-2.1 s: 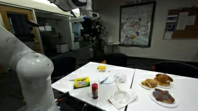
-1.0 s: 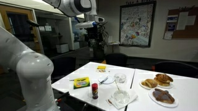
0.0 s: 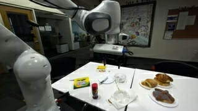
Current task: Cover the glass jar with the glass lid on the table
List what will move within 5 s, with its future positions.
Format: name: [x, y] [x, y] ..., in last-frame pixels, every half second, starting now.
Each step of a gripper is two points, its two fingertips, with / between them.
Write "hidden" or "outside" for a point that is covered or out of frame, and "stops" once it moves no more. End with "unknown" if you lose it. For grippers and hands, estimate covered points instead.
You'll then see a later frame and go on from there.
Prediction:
gripper: [119, 67]/[106, 65] [128, 83]/[114, 80] [133, 85]/[120, 82] [132, 84]/[119, 82] [128, 83]/[116, 81] [127, 89]/[115, 87] [129, 94]/[117, 91] [129, 95]/[120, 93] [126, 93]/[122, 93] [126, 92]/[124, 92] [126, 92]/[124, 91]

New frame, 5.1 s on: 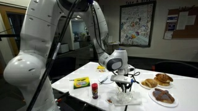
glass lid: [125, 97] [122, 93] [125, 82] [125, 80] [125, 78] [124, 76] [120, 75] [120, 76] [121, 76] stops
gripper: [126, 92]/[124, 91] [124, 88]/[122, 87] [127, 78]/[125, 78] [128, 72]/[126, 72] [127, 73]/[126, 73] [127, 72]/[125, 72] [122, 72]/[120, 71] [122, 73]/[120, 72] [123, 73]/[121, 72] [124, 72]/[121, 72] [124, 67]/[117, 67]

